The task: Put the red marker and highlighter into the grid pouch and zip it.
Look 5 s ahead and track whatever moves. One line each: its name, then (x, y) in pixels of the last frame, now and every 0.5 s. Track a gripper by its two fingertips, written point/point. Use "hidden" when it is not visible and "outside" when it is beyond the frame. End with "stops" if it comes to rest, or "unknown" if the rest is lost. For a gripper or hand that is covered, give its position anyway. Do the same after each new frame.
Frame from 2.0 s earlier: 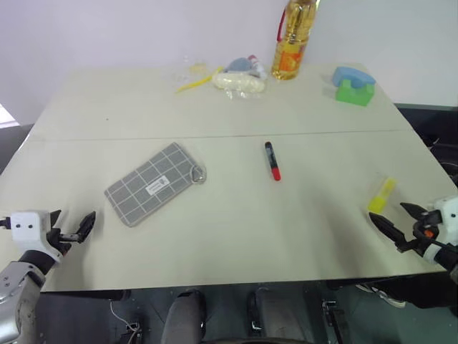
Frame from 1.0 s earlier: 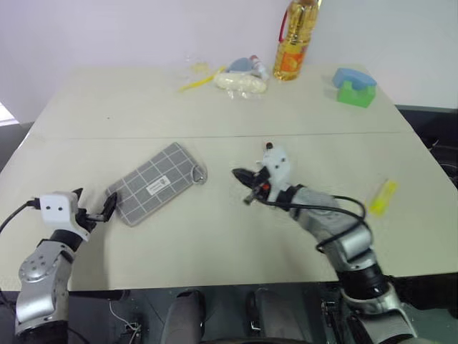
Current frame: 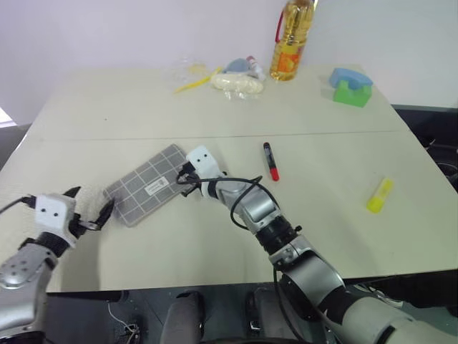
gray grid zipper pouch: (151, 186) (152, 185) (152, 183) (163, 179) (189, 172) (201, 170) (201, 171) (200, 169) (209, 162) (213, 160) (214, 160)
left gripper: (81, 186)/(114, 198) (104, 191)/(119, 222) (128, 189)/(130, 213) (143, 197)/(140, 204) (169, 190)/(166, 198) (180, 188)/(177, 197) (180, 190)/(177, 199) (180, 188)/(177, 197) (190, 182)/(189, 188) stops
right gripper: (180, 176)/(188, 166) (179, 176)/(187, 167) (180, 176)/(188, 167) (193, 175)/(204, 163) (225, 173)/(246, 156) (237, 173)/(260, 156) (235, 175)/(256, 159) (243, 164)/(247, 161) (228, 171)/(232, 168) (241, 163)/(256, 150) (250, 157)/(254, 152)

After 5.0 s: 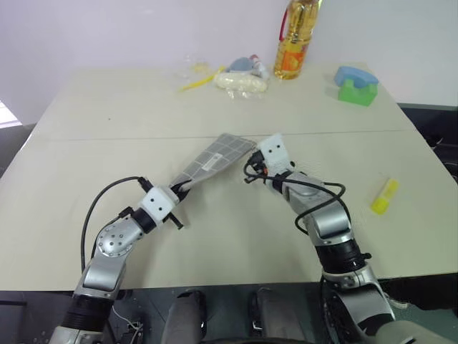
gray grid zipper pouch: (214, 160) (225, 155) (231, 151) (221, 149) (210, 147) (207, 147) (216, 145) (220, 145) (220, 150) (224, 158) (234, 165)
black marker with red cap: hidden (273, 161) (273, 161) (274, 161) (275, 161) (275, 159) (267, 155) (263, 156) (257, 157) (269, 155) (257, 169)
left gripper: (192, 180)/(192, 186) (201, 172)/(202, 176) (207, 167)/(208, 171) (198, 165)/(199, 169) (189, 163)/(190, 168) (185, 163)/(187, 169) (189, 163)/(192, 167) (193, 164)/(196, 169) (196, 171)/(198, 177) (199, 178)/(200, 183) (204, 181)/(206, 187)
right gripper: (250, 157)/(254, 152) (221, 175)/(225, 172) (217, 181)/(222, 177) (238, 176)/(248, 170) (259, 170)/(274, 163) (272, 165)/(282, 161) (274, 163)/(279, 158) (272, 166)/(277, 159) (270, 166)/(274, 160) (280, 162)/(283, 156) (262, 172)/(264, 166)

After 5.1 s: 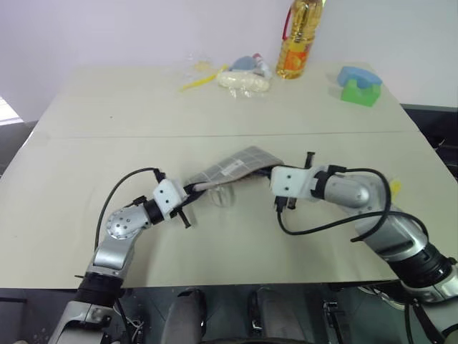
gray grid zipper pouch: (235, 167) (245, 174) (245, 164) (253, 158) (254, 157) (250, 152) (252, 157) (261, 165) (261, 157) (262, 150) (261, 150)
black marker with red cap: (255, 171) (249, 182) hidden hidden hidden hidden hidden hidden hidden hidden hidden
yellow highlighter: (381, 196) (381, 196) hidden (390, 196) (381, 178) (320, 157) (295, 167) (285, 173) (281, 159) (277, 149) (273, 149)
left gripper: (205, 182)/(207, 188) (218, 183)/(217, 189) (221, 177)/(219, 183) (231, 173)/(230, 179) (230, 171)/(229, 178) (221, 166)/(223, 172) (223, 169)/(224, 175) (230, 173)/(230, 180) (232, 165)/(234, 171) (233, 159)/(237, 164) (233, 159)/(237, 163)
right gripper: (258, 174)/(260, 168) (250, 185)/(254, 174) (295, 183)/(312, 160) (376, 191)/(400, 187) (375, 183)/(390, 180) (327, 172)/(334, 163) (304, 180)/(311, 171) (293, 186)/(299, 174) (272, 183)/(286, 161) (253, 178)/(274, 153) (249, 167)/(265, 162)

